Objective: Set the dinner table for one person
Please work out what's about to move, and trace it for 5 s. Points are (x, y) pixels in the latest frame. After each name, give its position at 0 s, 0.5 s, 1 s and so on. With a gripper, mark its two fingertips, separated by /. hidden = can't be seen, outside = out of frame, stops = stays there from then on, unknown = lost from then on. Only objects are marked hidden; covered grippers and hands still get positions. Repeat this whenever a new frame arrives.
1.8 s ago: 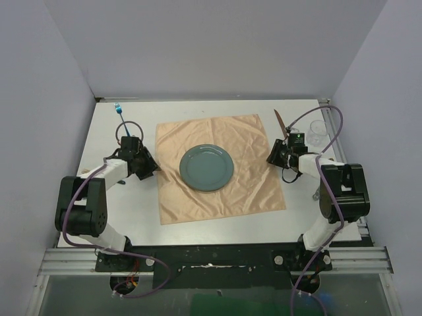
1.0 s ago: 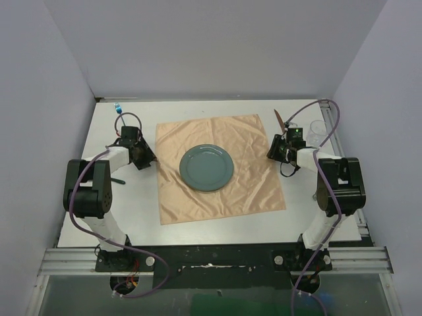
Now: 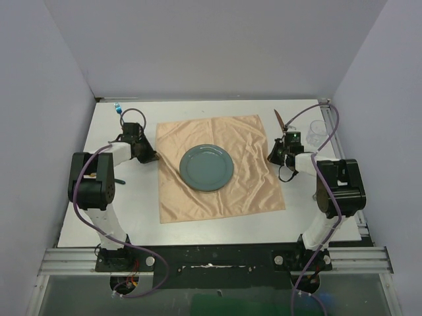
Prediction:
robot's left gripper: (157, 159)/(158, 158) (158, 157)/(159, 156) (157, 158)/(159, 156) (157, 158)/(159, 157) (157, 158)/(158, 157) (160, 153)/(162, 152) (161, 155)/(162, 155) (156, 159)/(158, 158) (153, 161)/(154, 161) (151, 164)/(152, 163) (168, 147)/(169, 146)
robot's right gripper: (269, 159)/(270, 159) (273, 167)/(274, 167) (272, 165)/(279, 167) (267, 152)/(274, 153) (270, 150)/(271, 150) (274, 157)/(276, 157) (277, 158)/(278, 158) (277, 157)/(278, 157) (276, 154)/(279, 155) (275, 155)/(287, 156) (274, 141)/(283, 143)

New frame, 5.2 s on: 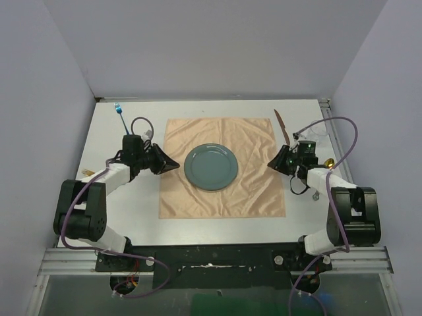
robot's right gripper: (268, 164)/(272, 166) (260, 163)/(261, 164) (246, 165)/(247, 167) (245, 158)/(246, 159) (240, 157)/(242, 158) (240, 161)/(241, 162) (238, 165)/(239, 166) (237, 165)/(239, 166) stops

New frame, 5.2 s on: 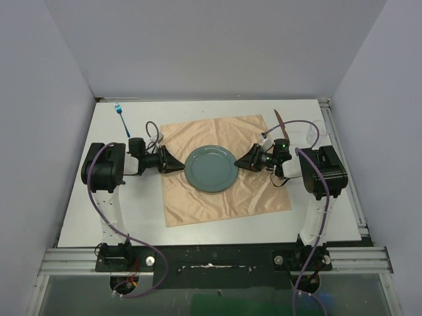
gray-green plate: (211, 169) (212, 169) (212, 169) (212, 166) (212, 161) (212, 161) (212, 161) (213, 161) (216, 159) (219, 160) (221, 160)
robot's left gripper: (184, 167)/(185, 166) (185, 166)/(184, 164) (185, 166)/(184, 164) (186, 157)/(186, 155) (188, 161)/(189, 159) (188, 160)/(189, 159) (188, 161)/(188, 160) (189, 160)/(190, 159) (192, 157)/(192, 157) (196, 152)/(197, 151) (198, 156)/(199, 156)
robot's right gripper: (235, 163)/(237, 165) (235, 164)/(237, 165) (235, 164)/(237, 165) (235, 164)/(237, 165) (236, 163)/(238, 164) (237, 162)/(238, 163) (237, 162)/(238, 163) (238, 161)/(239, 162) (240, 159)/(241, 159) (244, 157)/(245, 157) (246, 160)/(247, 161)

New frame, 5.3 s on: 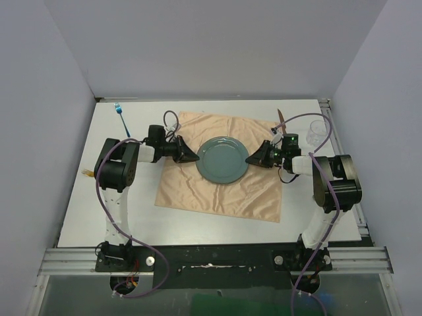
gray-green plate: (222, 160) (223, 161) (224, 161) (224, 162) (224, 163) (218, 163) (209, 164) (205, 166) (202, 167) stops
peach cloth placemat: (224, 167) (224, 167) (224, 168) (224, 169) (225, 170) (219, 170) (211, 171) (206, 172) (203, 172) stops
robot's left gripper: (199, 158)/(199, 158) (200, 158)/(201, 157) (201, 159)/(201, 158) (200, 163)/(203, 162) (200, 165)/(203, 163) (191, 164)/(194, 163) (184, 165)/(188, 163) (179, 170)/(183, 169) (171, 167)/(177, 166) (166, 157)/(171, 155) (164, 160)/(168, 157)

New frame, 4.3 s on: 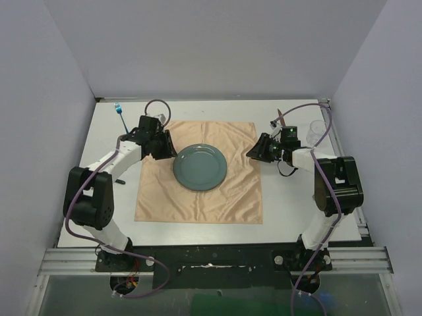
robot's left gripper: (170, 156)/(176, 155) (160, 165)/(165, 161) (163, 166)/(167, 163) (162, 168)/(166, 165) (163, 168)/(166, 165) (163, 168)/(167, 165) (158, 139)/(161, 136) (157, 134)/(157, 129) (152, 137)/(155, 132) (151, 138)/(156, 133) (153, 143)/(160, 140)
robot's right gripper: (247, 155)/(251, 157) (250, 159)/(251, 159) (249, 159)/(250, 159) (249, 159)/(250, 160) (249, 155)/(250, 156) (254, 157)/(255, 158) (252, 142)/(254, 142) (251, 141)/(257, 143) (253, 143)/(257, 144) (251, 131)/(257, 132) (252, 154)/(258, 154)

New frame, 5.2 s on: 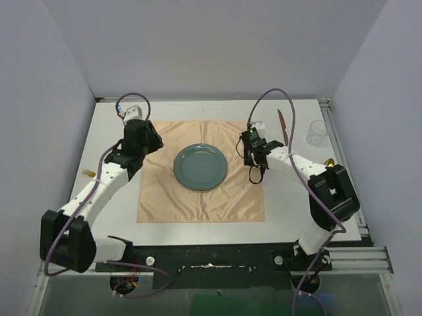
gray-green plate: (200, 167) (200, 167) (200, 167) (200, 167) (200, 167) (203, 167) (206, 167) (209, 167) stops
peach cloth placemat: (201, 172) (201, 172) (201, 172) (201, 172) (201, 172) (204, 172) (206, 172) (210, 172) stops
robot's left gripper: (151, 141)/(159, 138) (140, 168)/(148, 165) (140, 169)/(149, 166) (142, 170)/(150, 167) (141, 170)/(150, 167) (141, 171)/(149, 168) (141, 172)/(150, 169) (141, 172)/(150, 169) (142, 172)/(150, 169) (142, 173)/(150, 171) (152, 176)/(160, 173)
robot's right gripper: (250, 160)/(256, 160) (257, 168)/(263, 168) (262, 169)/(268, 170) (255, 166)/(262, 167) (256, 165)/(262, 166) (257, 163)/(258, 163) (262, 167)/(263, 168) (266, 170)/(268, 170) (268, 168)/(269, 168) (269, 168)/(274, 169) (274, 164)/(279, 164)

